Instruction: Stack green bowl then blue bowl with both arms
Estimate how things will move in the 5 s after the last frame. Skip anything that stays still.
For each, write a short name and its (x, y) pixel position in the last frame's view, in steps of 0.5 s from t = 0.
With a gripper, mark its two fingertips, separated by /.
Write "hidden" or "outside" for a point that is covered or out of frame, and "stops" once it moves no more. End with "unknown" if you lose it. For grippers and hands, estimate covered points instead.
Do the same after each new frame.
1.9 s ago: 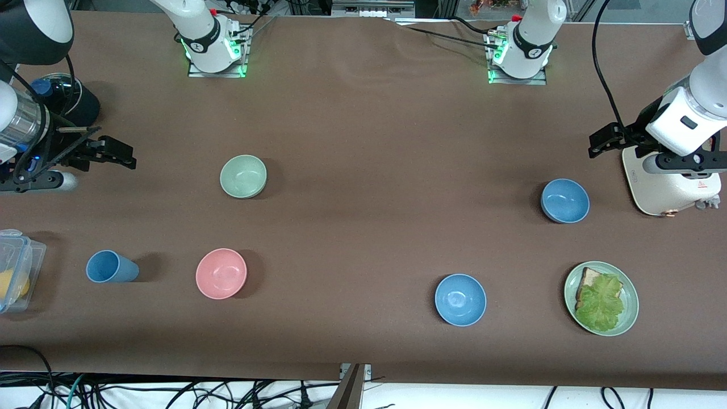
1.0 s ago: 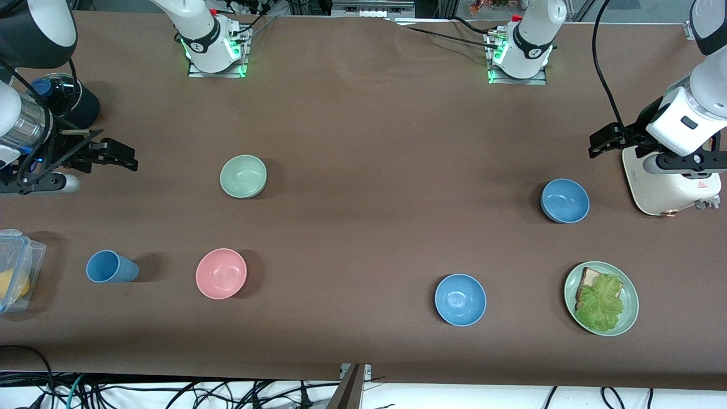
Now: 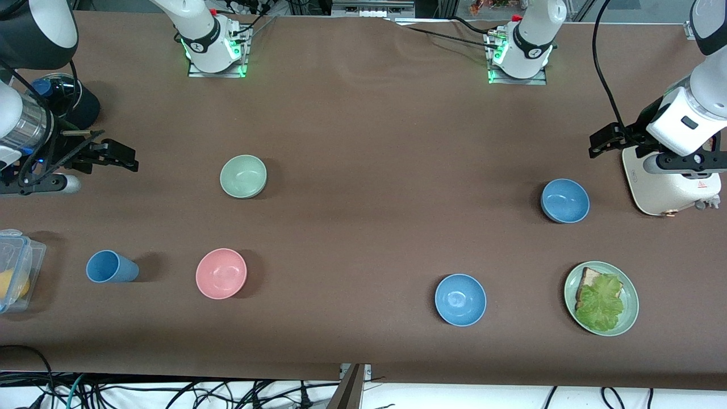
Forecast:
green bowl: (243, 176) (243, 176) (243, 176) (243, 176) (243, 176) (243, 176) (243, 176) (243, 176) (242, 177) (243, 178) (269, 183)
robot's right gripper: (94, 170)/(136, 168) (94, 170)/(136, 167) (98, 170)/(140, 168) (126, 181)/(164, 179) (159, 172)/(193, 169) (195, 184)/(224, 181) (201, 183)/(228, 180) (207, 183)/(228, 180) (217, 182)/(226, 181) (223, 181)/(224, 181) (223, 188)/(224, 187)

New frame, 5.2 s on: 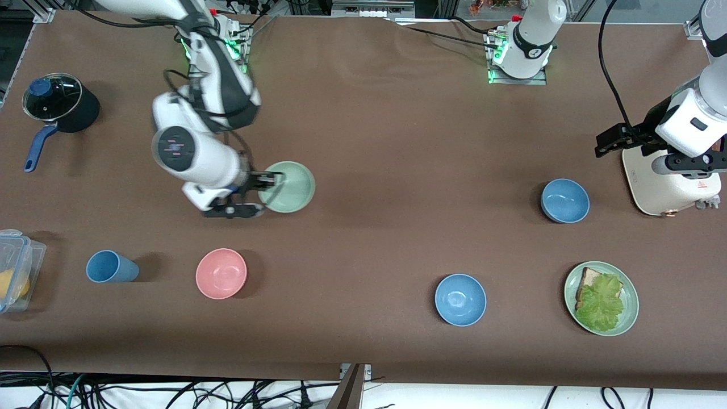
green bowl: (286, 186) (317, 186) (348, 186) (377, 186) stops
blue bowl: (565, 201) (565, 201) (565, 201) (565, 201) (565, 201) (565, 201) (565, 201) (563, 201) (560, 200) (560, 198) (503, 192)
robot's left gripper: (598, 153)/(640, 151) (598, 153)/(640, 151) (598, 153)/(640, 151) (598, 153)/(640, 151) (591, 152)/(632, 150) (601, 179)/(637, 179) (575, 202)/(606, 206) (567, 203)/(596, 208) (575, 206)/(583, 207) (581, 202)/(582, 202) (556, 191)/(558, 191)
robot's right gripper: (262, 187)/(263, 187) (339, 181)/(340, 181) (357, 181)/(359, 181) (346, 183)/(364, 186) (247, 202)/(283, 206) (175, 180)/(215, 184) (151, 169)/(190, 171) (123, 165)/(161, 169) (122, 165)/(161, 168) (121, 166)/(160, 168) (115, 167)/(155, 170)

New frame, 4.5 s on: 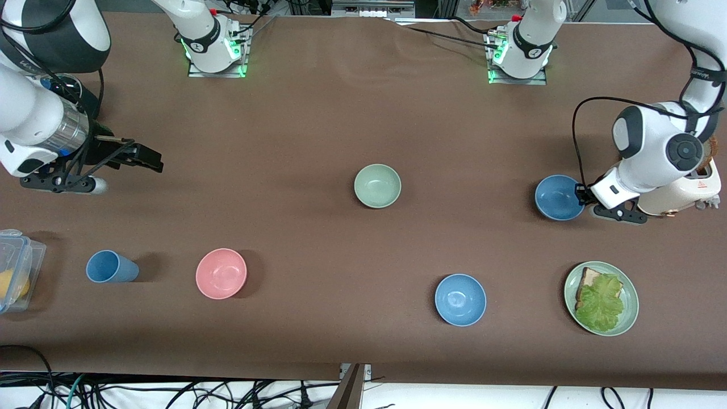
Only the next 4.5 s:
blue bowl: (560, 198) (503, 192) (446, 187) (394, 186) (376, 186) stops
robot's left gripper: (581, 202)/(582, 202) (556, 191)/(558, 191) (472, 184)/(474, 184) (415, 185)/(416, 185) (394, 184)/(395, 184) (388, 182)/(405, 181) (421, 172)/(455, 166) (500, 161)/(541, 158) (571, 155)/(615, 158) (581, 145)/(625, 146)

